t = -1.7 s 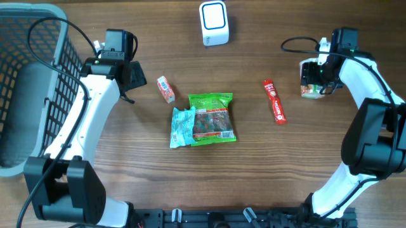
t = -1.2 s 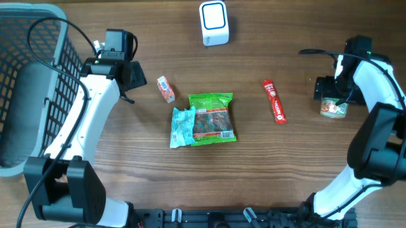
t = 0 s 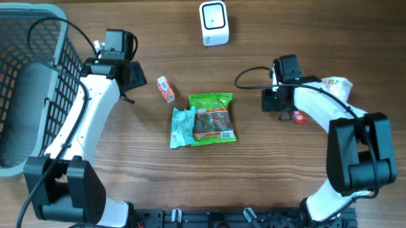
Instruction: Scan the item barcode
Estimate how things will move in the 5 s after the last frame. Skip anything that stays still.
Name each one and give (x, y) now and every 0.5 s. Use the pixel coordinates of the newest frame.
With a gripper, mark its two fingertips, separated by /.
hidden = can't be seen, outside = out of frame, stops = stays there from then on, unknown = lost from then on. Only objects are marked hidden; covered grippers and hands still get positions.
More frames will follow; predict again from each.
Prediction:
light blue packet: (183, 127) (183, 127) (183, 127) (183, 127) (183, 127) (183, 128) (190, 123) (208, 109) (227, 95) (234, 91) (235, 92)
right gripper: (269, 105)/(285, 103) (227, 97)/(235, 91) (204, 100)/(211, 92) (193, 109)/(204, 102) (182, 118)/(198, 111) (177, 123)/(193, 117) (185, 119)/(197, 114) (205, 105)/(213, 100) (225, 91)/(228, 87) (233, 87)/(235, 83) (233, 88)/(235, 84)

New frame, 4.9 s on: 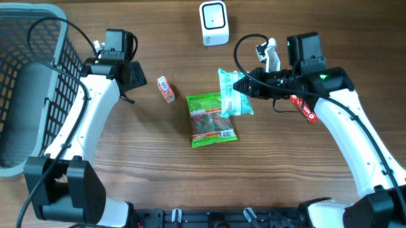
light blue packet: (235, 92) hidden hidden hidden hidden (270, 68) (285, 90) (297, 108) stops
green snack bag: (211, 120) (211, 120) (211, 120) (211, 120) (211, 120) (211, 120) (211, 120) (211, 120) (211, 120) (224, 122) (230, 126)
right gripper: (233, 88)/(235, 84) outside outside outside outside (263, 63)/(267, 61) (251, 80)/(254, 70) (235, 96)/(240, 80) (204, 113)/(221, 102) (218, 119)/(227, 112) (230, 122)/(234, 117)

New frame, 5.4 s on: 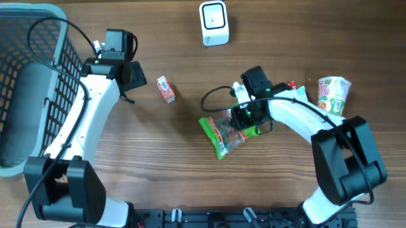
green snack bag: (230, 129) (227, 118) (224, 110) (250, 96) (251, 54) (232, 8) (220, 8) (233, 13) (261, 22) (281, 96) (284, 110)
right gripper: (232, 125)/(235, 120) (233, 110)/(234, 106) (232, 101)/(233, 98) (253, 88)/(254, 84) (248, 48)/(251, 46) (226, 3)/(231, 3) (216, 5)/(220, 4) (229, 12)/(233, 11) (256, 24)/(261, 23) (270, 95)/(273, 91) (223, 102)/(221, 90)

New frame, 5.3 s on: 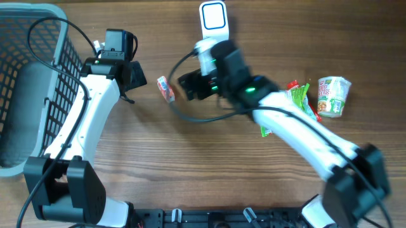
small pink tissue pack: (166, 89) (166, 89) (167, 91) hidden hidden hidden (198, 110) (198, 110) (198, 110) (200, 108) (208, 98)
right gripper: (187, 96)/(180, 80) (163, 104)/(177, 92) (166, 101)/(174, 96) (191, 109)/(199, 104) (205, 117)/(214, 112) (197, 121)/(204, 108) (207, 108)/(206, 97) (207, 110)/(209, 98) (205, 112)/(207, 100) (205, 111)/(206, 101) (214, 101)/(214, 95)

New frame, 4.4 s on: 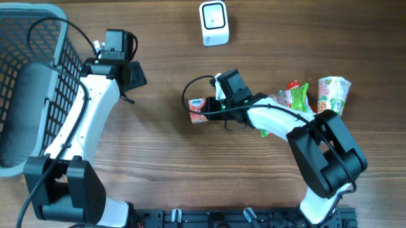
small pink tissue pack: (199, 110) (206, 100) (211, 94) hidden hidden hidden (265, 83) (253, 104) stops
right gripper: (204, 113)/(205, 103) (212, 103)/(212, 97) (218, 98)/(217, 93) outside (211, 13)/(219, 10) (247, 45)/(251, 40) (265, 81)/(267, 74) (249, 93)/(250, 81) (242, 78)/(242, 58) (240, 70)/(240, 48) (240, 70)/(240, 48)

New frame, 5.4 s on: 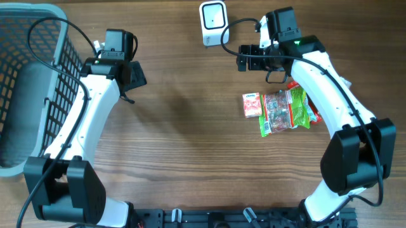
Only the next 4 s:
left gripper: (111, 80)/(143, 84) (111, 80)/(143, 84) (111, 80)/(143, 84) (111, 80)/(143, 84) (111, 80)/(143, 84) (110, 80)/(143, 84) (105, 78)/(140, 82) (68, 80)/(111, 80) (47, 110)/(91, 105)
right gripper: (240, 70)/(240, 48) (263, 70)/(275, 51) (344, 89)/(400, 87) (324, 115)/(370, 111) (293, 113)/(328, 110) (285, 116)/(318, 115) stops

